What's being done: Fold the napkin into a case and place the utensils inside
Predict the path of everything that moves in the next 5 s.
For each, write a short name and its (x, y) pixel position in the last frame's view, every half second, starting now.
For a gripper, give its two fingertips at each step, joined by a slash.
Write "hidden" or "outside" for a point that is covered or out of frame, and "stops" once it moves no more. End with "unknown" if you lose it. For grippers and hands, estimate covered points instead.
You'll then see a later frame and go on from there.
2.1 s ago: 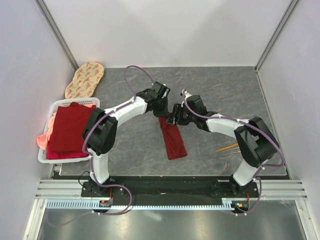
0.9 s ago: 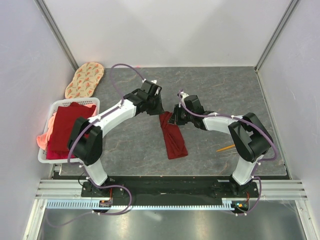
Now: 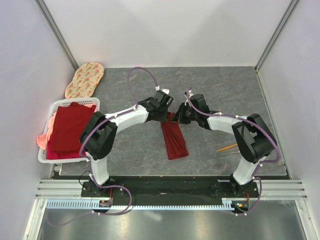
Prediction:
robot's left gripper: (163, 119)/(166, 119) (165, 119)/(165, 119) (167, 119)/(167, 119) (165, 120)/(165, 120) (166, 120)/(166, 120) (160, 123)/(160, 123) (159, 122)/(159, 122) (158, 121)/(158, 121) (155, 123)/(155, 123) stops
robot's right gripper: (171, 120)/(171, 120) (171, 121)/(171, 121) (169, 122)/(169, 122) (167, 122)/(167, 122) (167, 122)/(167, 122) (164, 121)/(166, 122) (164, 120)/(166, 120) (157, 124)/(157, 124) (159, 118)/(162, 119) (157, 123)/(157, 123) (154, 125)/(154, 125)

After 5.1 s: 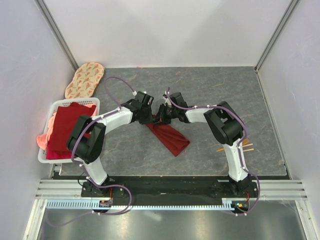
dark red napkin: (169, 136) (171, 137) (171, 137) (170, 137) (171, 138) (171, 139) (171, 140) stops
robot's left gripper: (153, 122)/(153, 122) (149, 121)/(152, 120) (146, 127)/(146, 127) (150, 124)/(150, 124) (150, 126)/(150, 126) (151, 128)/(151, 128) (153, 131)/(153, 131) (162, 145)/(162, 145) (164, 148)/(164, 148) stops
robot's right gripper: (152, 124)/(152, 124) (154, 123)/(157, 123) (156, 124)/(156, 124) (154, 124)/(154, 124) (159, 123)/(161, 124) (164, 129)/(165, 129) (164, 131)/(166, 131) (173, 134)/(181, 132) (176, 141)/(180, 139) (173, 144)/(173, 144) (173, 148)/(173, 148)

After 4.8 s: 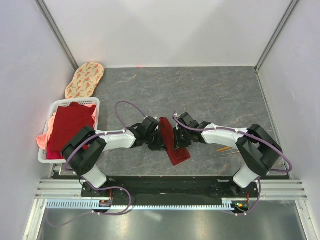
dark red napkin: (173, 143) (172, 141) (173, 145) (172, 145) (170, 145) (168, 143) (159, 145) (155, 145) (153, 144) (160, 141) (165, 138)
robot's left gripper: (167, 149)/(167, 149) (168, 130)/(168, 130) (167, 139)/(167, 139) (167, 139)/(167, 139) (166, 140)/(166, 140) (162, 136)/(162, 135) (146, 119)/(148, 118) (132, 131)/(132, 131) (132, 135)/(133, 135) (150, 127)/(150, 127) (165, 119)/(165, 119)
robot's right gripper: (174, 148)/(174, 148) (173, 147)/(174, 147) (168, 147)/(175, 145) (167, 150)/(174, 146) (164, 154)/(172, 149) (167, 151)/(170, 150) (162, 152)/(162, 151) (147, 144)/(147, 144) (155, 147)/(155, 147) (162, 142)/(164, 143) (176, 132)/(184, 133)

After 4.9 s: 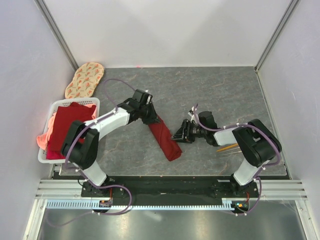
orange plastic fork: (233, 146) (233, 146) hidden hidden hidden (233, 146) (233, 146) (233, 146) (233, 146) (222, 140) (210, 133)
robot's left gripper: (160, 121)/(160, 121) (165, 120)/(165, 120) (163, 124)/(163, 124) (158, 115)/(158, 115) (153, 121)/(153, 121) (148, 132)/(152, 130) (169, 135)/(173, 135) (172, 138)/(175, 139) (172, 138)/(175, 139) (172, 138)/(176, 139) (176, 136)/(182, 136)
robot's right gripper: (171, 138)/(175, 140) (173, 134)/(180, 133) (182, 150)/(183, 149) (170, 155)/(173, 155) (179, 151)/(181, 151) (195, 129)/(210, 132) (234, 132)/(244, 140) (233, 138)/(238, 143) (235, 140)/(239, 145) (234, 141)/(237, 145) (228, 137)/(228, 137)

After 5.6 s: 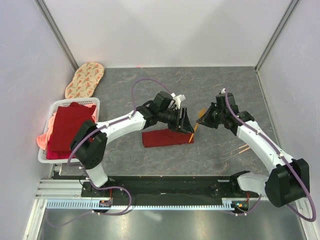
orange plastic fork: (197, 125) (195, 125) (178, 136) (176, 143) (174, 144) (173, 143) (174, 140) (180, 131) (180, 128) (177, 129) (174, 132)
robot's left gripper: (188, 133)/(194, 132) (195, 136)/(195, 136) (176, 147)/(176, 147) (172, 154)/(172, 154) (171, 154)/(171, 154) (170, 153)/(170, 153) (168, 150)/(169, 150) (152, 132)/(152, 132) (149, 135)/(149, 135) (147, 139)/(147, 139) (147, 140)/(147, 140)
robot's right gripper: (199, 121)/(199, 121) (195, 121)/(196, 122) (190, 120)/(197, 118) (184, 126)/(185, 126) (183, 128)/(184, 127) (182, 130)/(185, 128) (183, 129)/(183, 129) (195, 126)/(195, 126) (195, 124)/(195, 124) (191, 126)/(191, 126) (188, 130)/(188, 130)

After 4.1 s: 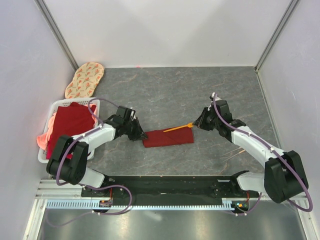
orange plastic fork: (179, 127) (176, 130) (173, 133) (168, 134) stops
wood-handled chopstick A: (238, 154) (238, 154) (238, 154) (238, 154) (238, 154) (238, 154) (238, 154) (238, 153) (238, 153) hidden (181, 130)
robot's left gripper: (147, 137)/(147, 137) (147, 139)/(147, 139) (147, 140)/(147, 140) (147, 140)/(147, 140) (147, 135)/(150, 133) (168, 146)/(171, 147) (170, 152)/(173, 154) (170, 153)/(173, 155) (171, 154)/(173, 156) (173, 149)/(176, 150) (164, 131)/(168, 128)
robot's right gripper: (194, 124)/(194, 124) (191, 126)/(191, 126) (186, 131)/(186, 131) (179, 132)/(179, 132) (178, 125)/(187, 128) (233, 133)/(242, 142) (240, 148)/(246, 155) (240, 151)/(243, 153) (241, 151)/(241, 151) (243, 135)/(243, 135) (185, 120)/(185, 120)

